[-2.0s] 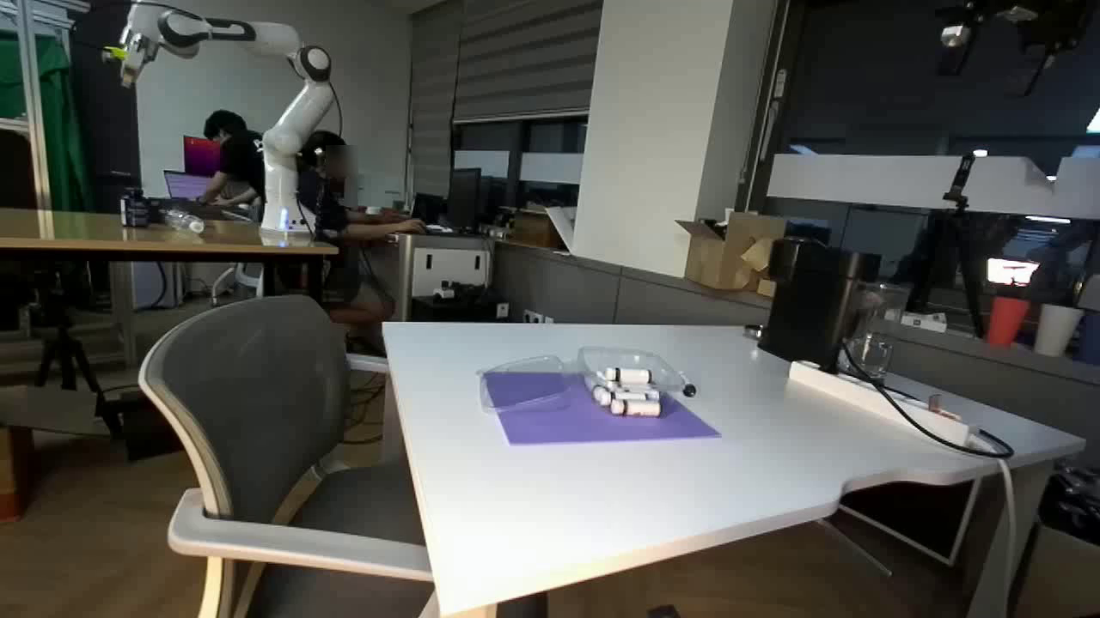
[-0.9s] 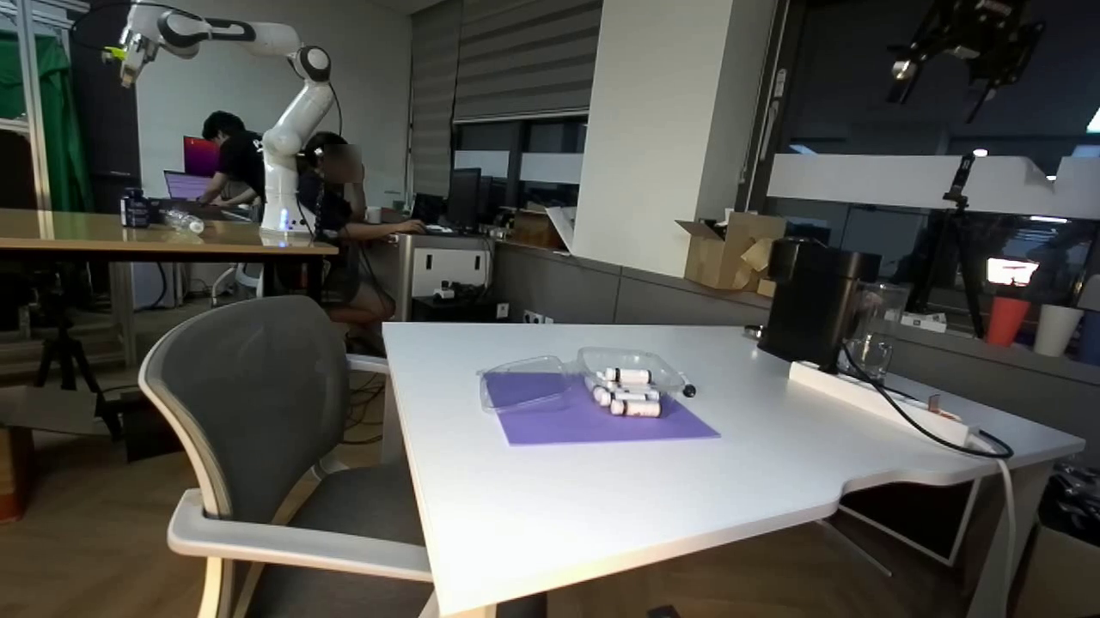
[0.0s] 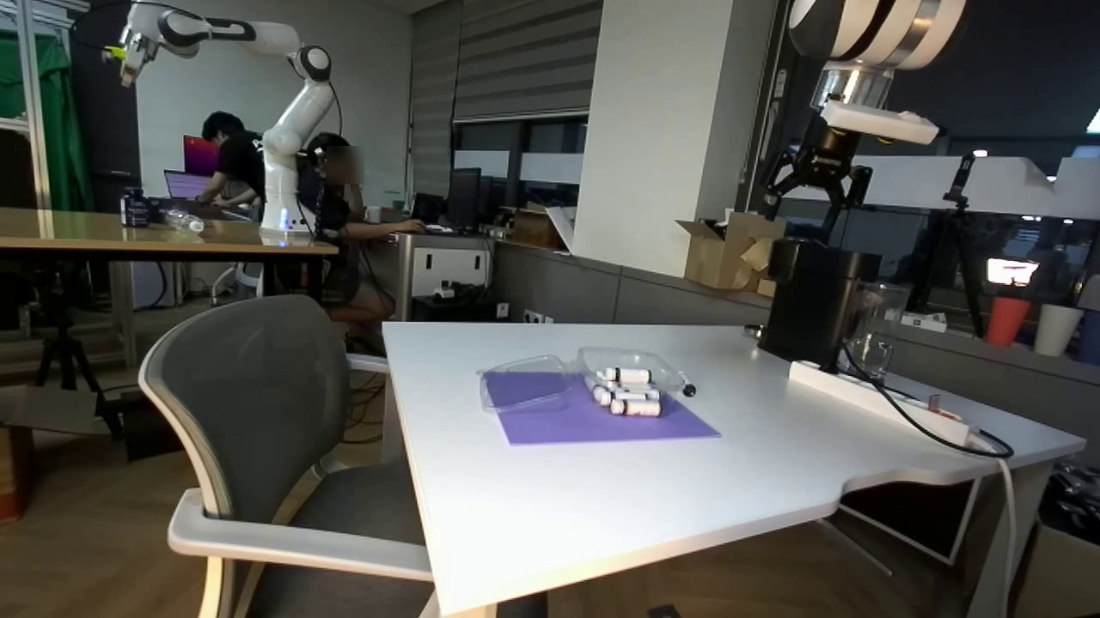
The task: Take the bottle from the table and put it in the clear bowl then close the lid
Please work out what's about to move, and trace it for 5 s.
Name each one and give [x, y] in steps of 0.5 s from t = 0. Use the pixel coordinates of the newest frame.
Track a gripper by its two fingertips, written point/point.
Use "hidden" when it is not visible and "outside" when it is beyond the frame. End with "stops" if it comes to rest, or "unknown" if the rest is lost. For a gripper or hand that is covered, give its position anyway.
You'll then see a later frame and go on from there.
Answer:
small white bottle with black cap: [682, 385] [682, 385] [682, 385] [682, 385] [682, 385] [680, 383] [677, 363] [666, 316] [646, 323] [633, 363] [629, 390]
gripper: [823, 229]/[772, 220] [825, 225]/[773, 216] [793, 254]/[747, 242] [728, 315]/[687, 303] [701, 367]/[660, 359] [685, 383]/[664, 380] [684, 369]/[671, 367] [668, 307]/[657, 305] [637, 317]/[626, 315] [639, 337]/[625, 333] [636, 318]/[613, 308]

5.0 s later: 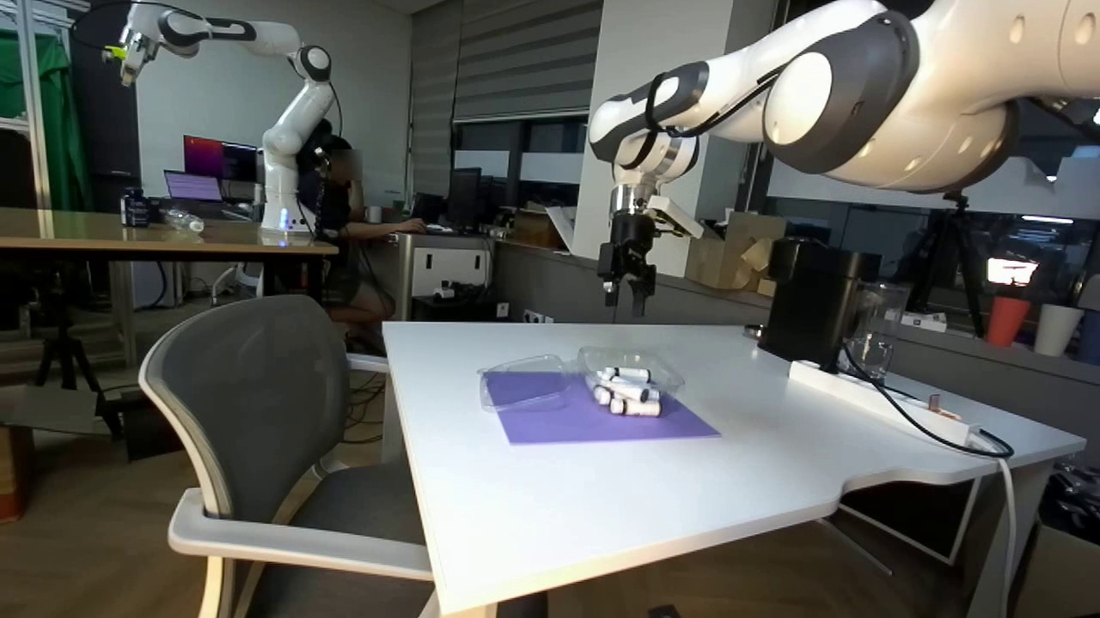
gripper: [636, 318]/[613, 308] [586, 296]/[571, 291] [583, 291]/[569, 287] [582, 291]/[569, 287] [568, 304]/[555, 303] [547, 320]/[534, 320] [525, 342]/[513, 341] [508, 354]/[496, 356] [509, 362]/[499, 367] [513, 371]/[504, 374] [534, 364]/[527, 362]

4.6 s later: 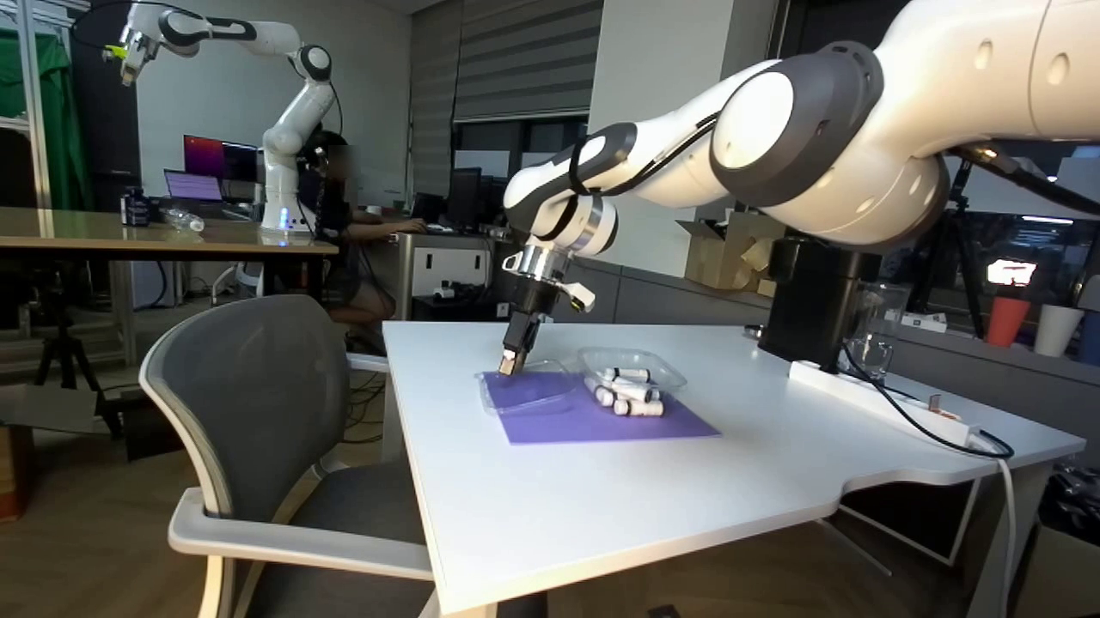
clear plastic lid: [526, 388] [528, 391] [531, 398] [533, 405] [533, 405] [533, 405] [533, 405] [533, 405] [533, 405] [536, 408] [540, 411]
gripper: [515, 371]/[506, 374] [540, 363]/[533, 357] [566, 362]/[565, 339] [563, 360]/[563, 335] [537, 355]/[535, 335] [520, 359]/[520, 349] [505, 367]/[507, 365] [502, 375]/[504, 374] [503, 382]/[507, 381] [497, 390]/[501, 387] [504, 397]/[510, 389]

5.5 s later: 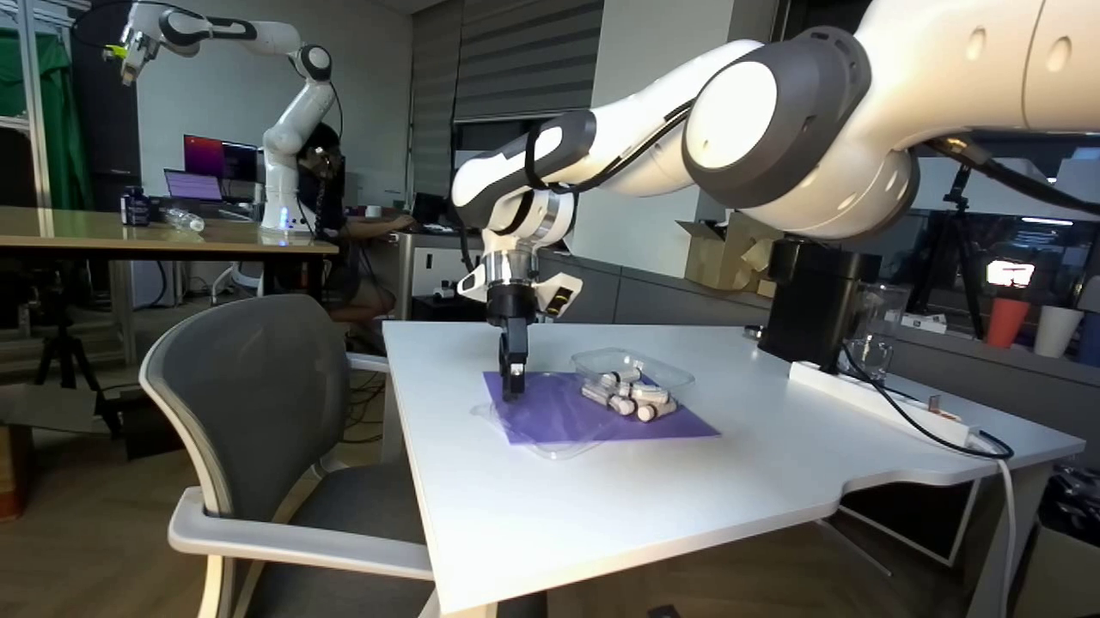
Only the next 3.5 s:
clear plastic lid: [545, 414] [561, 420] [593, 415] [625, 409] [644, 388] [646, 362] [646, 345] [646, 330]
gripper: [510, 400]/[517, 394] [509, 408]/[518, 397] [529, 414]/[540, 390] [560, 398]/[579, 355] [576, 377]/[601, 323] [577, 362]/[604, 314] [584, 341]/[615, 299] [595, 325]/[626, 292]

